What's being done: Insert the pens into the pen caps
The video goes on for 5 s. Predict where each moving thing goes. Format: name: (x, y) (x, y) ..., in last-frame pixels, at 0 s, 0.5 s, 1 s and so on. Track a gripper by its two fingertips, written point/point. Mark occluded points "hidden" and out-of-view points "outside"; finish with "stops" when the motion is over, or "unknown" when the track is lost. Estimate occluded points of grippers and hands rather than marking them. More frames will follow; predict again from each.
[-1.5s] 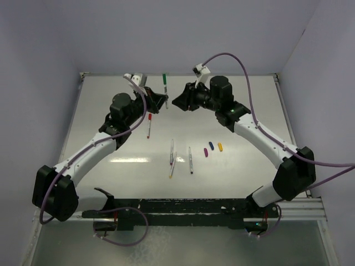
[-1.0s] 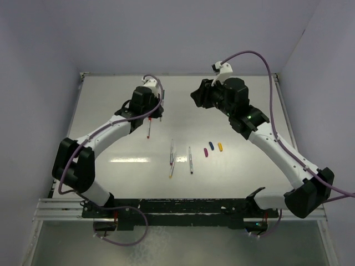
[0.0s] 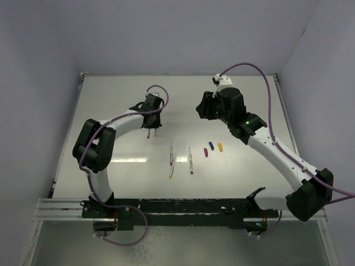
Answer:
robot's left gripper: (157, 126)/(157, 126) (155, 129)/(155, 129) (154, 130)/(156, 130) (157, 123)/(160, 123) (163, 133)/(167, 134) (165, 147)/(171, 149) (166, 151)/(173, 154) (167, 151)/(174, 154) (164, 153)/(170, 155) (165, 154)/(167, 154) (168, 152)/(168, 152)
robot's right gripper: (197, 107)/(204, 107) (197, 106)/(204, 106) (197, 106)/(204, 105) (197, 106)/(204, 105) (202, 109)/(208, 109) (215, 117)/(221, 118) (216, 118)/(222, 119) (216, 118)/(221, 119) (214, 118)/(220, 119) (214, 118)/(219, 119) (213, 125)/(218, 126)

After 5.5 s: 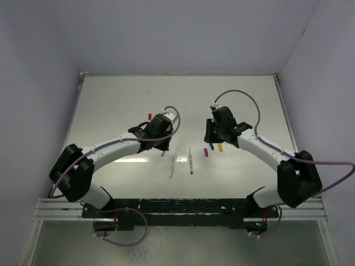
white pen with magenta end: (168, 143) (170, 140) (171, 139) (170, 139) (169, 137) (169, 137) (169, 137) (169, 137) (176, 129) (186, 118) (191, 115)
magenta pen cap: (206, 152) (206, 152) (206, 152) (206, 152) (206, 152) (206, 152) (202, 142) (198, 129) (200, 102) (197, 96) (196, 93)
robot's left gripper: (168, 146)/(168, 146) (172, 144)/(172, 144) (172, 143)/(172, 143) (170, 142)/(170, 142) (169, 140)/(169, 140) (169, 140)/(169, 140) (168, 141)/(168, 141) (168, 141)/(168, 141) (177, 132)/(177, 132) (188, 121)/(188, 121) (191, 119)/(191, 119)
robot's right gripper: (205, 139)/(209, 139) (204, 149)/(209, 149) (204, 151)/(210, 151) (203, 150)/(208, 150) (203, 151)/(208, 151) (204, 152)/(207, 151) (205, 152)/(206, 152) (202, 142)/(202, 142) (201, 100)/(201, 100) (198, 94)/(198, 94) (196, 91)/(196, 91)

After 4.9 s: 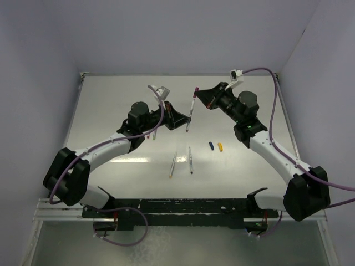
white pen with magenta end: (191, 115) (191, 115) (190, 114) (189, 115) (186, 116) (183, 117) (181, 118) (168, 109) (165, 122) (164, 125) (166, 127)
magenta pen cap: (196, 93) (195, 94) (194, 97) (191, 101) (187, 102) (183, 103) (179, 104) (166, 96) (167, 110) (167, 114) (169, 117)
robot's left gripper: (190, 119)/(190, 119) (191, 119)/(191, 119) (190, 118)/(190, 118) (189, 118)/(189, 118) (185, 118)/(185, 118) (183, 118)/(183, 118) (181, 119)/(181, 119) (168, 111)/(168, 111) (166, 124)/(166, 124) (164, 128)/(164, 128) (163, 128)/(166, 129)
robot's right gripper: (196, 91)/(196, 91) (196, 92)/(196, 92) (194, 96)/(194, 96) (190, 101)/(190, 101) (186, 103)/(186, 103) (182, 105)/(182, 105) (178, 106)/(178, 106) (178, 110)/(184, 107) (193, 103)/(201, 101) (195, 108)/(203, 107) (196, 110)/(203, 108)

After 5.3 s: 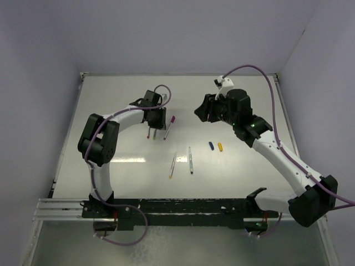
white pen with yellow end: (173, 165) (173, 165) (173, 165) (173, 165) (173, 165) (173, 165) (172, 165) (172, 164) (172, 160) (175, 154) (178, 149)
robot's left gripper: (163, 128)/(166, 129) (165, 120)/(169, 120) (171, 146)/(175, 147) (171, 159)/(176, 162) (172, 162)/(178, 165) (170, 165)/(176, 168) (172, 166)/(174, 167) (173, 166)/(173, 166) (174, 157)/(174, 157) (176, 152)/(176, 152) (179, 150)/(179, 150)
robot's right gripper: (196, 111)/(203, 109) (206, 107)/(212, 107) (221, 121)/(231, 125) (220, 127)/(231, 131) (219, 128)/(230, 132) (219, 128)/(229, 132) (218, 127)/(228, 130) (219, 134)/(227, 137) (220, 141)/(226, 143) (220, 144)/(226, 145) (219, 144)/(225, 145)

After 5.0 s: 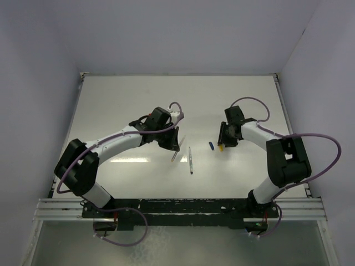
white pen with yellow end: (178, 149) (177, 147) (177, 145) (177, 145) (182, 136) (190, 122) (195, 116) stops
yellow pen cap: (220, 147) (220, 147) (219, 147) (219, 147) (215, 130) (209, 103) (203, 98) (202, 95) (201, 94) (200, 97) (198, 100)
robot's left gripper: (179, 150)/(179, 150) (178, 148)/(178, 148) (178, 147)/(178, 147) (178, 147)/(178, 147) (181, 140)/(181, 140) (191, 124)/(191, 124) (196, 118)/(196, 118) stops
robot's right gripper: (219, 144)/(225, 145) (216, 146)/(221, 147) (218, 146)/(221, 147) (220, 147)/(220, 147) (217, 123)/(217, 123) (209, 99)/(209, 99) (203, 97)/(203, 97) (202, 94)/(202, 94) (201, 94)/(201, 94) (200, 95)/(200, 95) (198, 101)/(198, 101)

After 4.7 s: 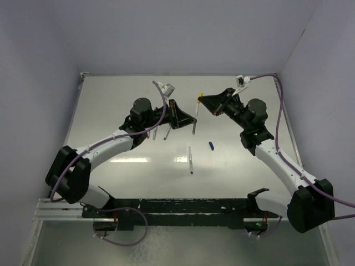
white pen with yellow end: (196, 117) (195, 119) (194, 121) (190, 118) (184, 114) (180, 127) (179, 128) (179, 128) (179, 128) hidden hidden
yellow pen cap: (200, 98) (197, 102) (194, 107) (189, 105) (183, 101) (182, 115) (183, 117) (183, 118) (183, 119) hidden (183, 119)
robot's left gripper: (196, 120)/(196, 120) (196, 120)/(196, 120) (194, 122)/(194, 122) (193, 122)/(193, 122) (185, 116)/(185, 116) (181, 129)/(181, 129) (179, 130)/(179, 130) (177, 128)/(180, 129) (176, 124)/(181, 125) (182, 136)/(191, 140) (184, 147)/(194, 152)
robot's right gripper: (200, 97)/(200, 97) (195, 104)/(195, 104) (193, 108)/(193, 108) (189, 110)/(189, 110) (186, 111)/(191, 110) (201, 96)/(208, 94) (205, 107)/(213, 106) (206, 109)/(214, 109) (208, 108)/(217, 108) (215, 115)/(227, 117) (218, 122)/(230, 124)

